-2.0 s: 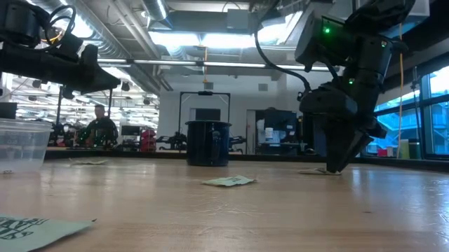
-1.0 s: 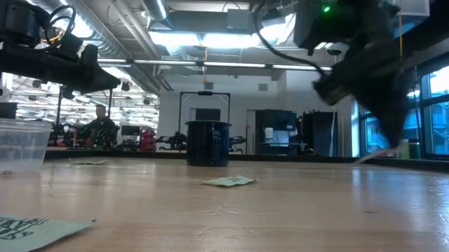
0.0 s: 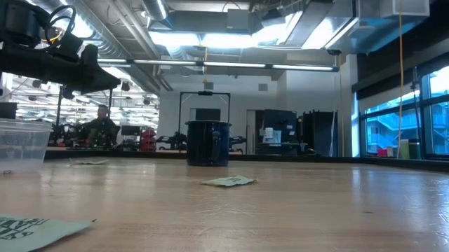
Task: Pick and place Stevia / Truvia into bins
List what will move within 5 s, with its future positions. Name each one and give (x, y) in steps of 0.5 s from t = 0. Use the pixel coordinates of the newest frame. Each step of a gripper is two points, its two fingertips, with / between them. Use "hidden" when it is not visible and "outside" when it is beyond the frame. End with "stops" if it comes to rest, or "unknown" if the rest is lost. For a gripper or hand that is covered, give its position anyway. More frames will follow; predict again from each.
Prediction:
robot's left gripper: (115, 85)/(118, 82) (115, 85)/(118, 82) (115, 85)/(118, 82) (115, 85)/(118, 82) (115, 85)/(118, 82) (123, 73)/(123, 68) (122, 109)/(124, 104) (128, 117)/(126, 116) (113, 144)/(107, 145) (105, 155)/(99, 157) (100, 162)/(94, 164)
robot's right gripper: outside outside outside (387, 54)/(396, 60) (295, 64)/(297, 75) (282, 49)/(281, 60) (282, 51)/(280, 60) (284, 54)/(282, 62) stops

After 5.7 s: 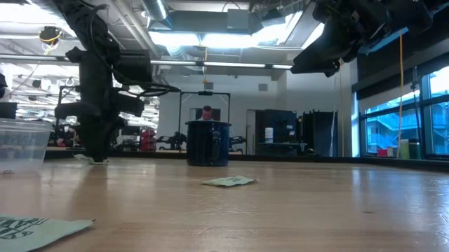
light green sweetener packet: (91, 159) (88, 156) (95, 148) (116, 120) (92, 98) (36, 88) (14, 98) (12, 112) (9, 139) (7, 157) (7, 157)
robot's left gripper: (95, 164)/(92, 164) (96, 158)/(95, 158) (104, 151)/(104, 151) (117, 123)/(116, 123) (111, 93)/(110, 92) (46, 87)/(46, 86) (28, 106)/(28, 106) (29, 120)/(29, 120) (31, 120)/(26, 119) (102, 70)/(97, 66) (108, 74)/(86, 66)

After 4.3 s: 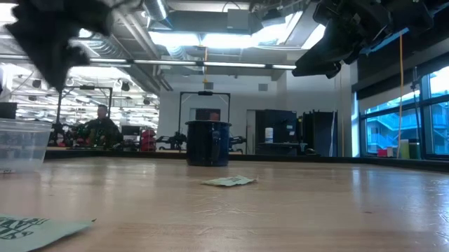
light green sweetener packet: hidden hidden hidden hidden hidden hidden hidden hidden hidden (8, 102) (9, 115)
robot's left gripper: (62, 90)/(57, 87) (125, 63)/(112, 57) (60, 103)/(26, 95) outside outside outside outside outside outside (36, 83)/(34, 83) (10, 121)/(8, 120)

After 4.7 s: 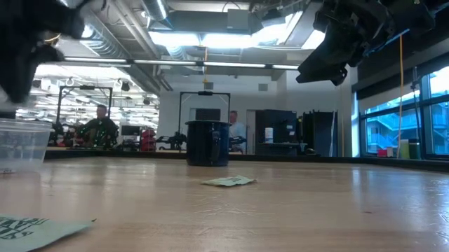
light green sweetener packet: (8, 102) (9, 124) (10, 146) (10, 160) (10, 160) (10, 160) (10, 160) hidden hidden hidden hidden
light green sweetener packet: (29, 231) (29, 231) (29, 231) (29, 231) (29, 231) (29, 231) (30, 231) (33, 233) (37, 234) (34, 223) (39, 207)
robot's left gripper: (25, 100)/(23, 100) (16, 120)/(13, 120) (32, 127)/(26, 127) (79, 76)/(72, 73) (130, 33)/(109, 22) (76, 127)/(5, 122) (52, 166)/outside (57, 167)/outside (43, 222)/outside (26, 231)/outside (45, 184)/(30, 187)
robot's right gripper: (291, 67)/(290, 77) (290, 67)/(289, 76) (291, 67)/(289, 76) (291, 68)/(290, 77) (295, 75)/(294, 83) stops

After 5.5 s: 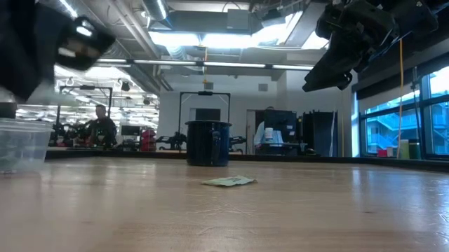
light green sweetener packet: (38, 97) hidden hidden hidden (13, 148) stops
robot's left gripper: (55, 96)/(50, 95) (35, 92)/(35, 91) (5, 117)/(5, 117) outside (40, 86)/(38, 85) (157, 38)/(154, 32) (214, 87)/(200, 89) (222, 143)/(204, 159) (218, 149)/(201, 165) (214, 153)/(195, 169) (213, 154)/(194, 170)
robot's right gripper: (297, 77)/(296, 85) (297, 78)/(296, 85) (298, 78)/(296, 85) (298, 78)/(295, 85) (298, 78)/(295, 85) (298, 78)/(295, 85) (298, 78)/(295, 85) (298, 78)/(296, 85) (289, 89)/(283, 97) (262, 126)/(256, 131) (251, 158)/(243, 161)

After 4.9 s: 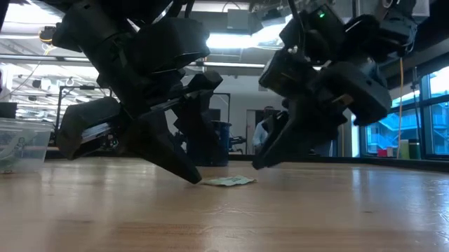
light green sweetener packet: (229, 181) (229, 181) (227, 179) (225, 176) (225, 173) (226, 169) (228, 164) (231, 159) (233, 154) (306, 119) (389, 80)
robot's left gripper: (213, 154)/(194, 170) (215, 161)/(195, 178) (215, 164)/(196, 182) (215, 164)/(196, 182) (215, 164)/(197, 182) (213, 166)/(198, 181) (212, 167)/(198, 181) (212, 167)/(198, 181) (209, 156)/(196, 171) (174, 78)/(170, 82) (143, 47)/(141, 41)
robot's right gripper: (251, 154)/(242, 157) (248, 158)/(240, 161) (238, 170)/(231, 171) (229, 173)/(222, 175) (233, 167)/(225, 175) (230, 161)/(221, 170) (224, 160)/(218, 168) (222, 165)/(221, 167) (228, 168)/(228, 169) (283, 118)/(283, 118) (415, 90)/(415, 90)

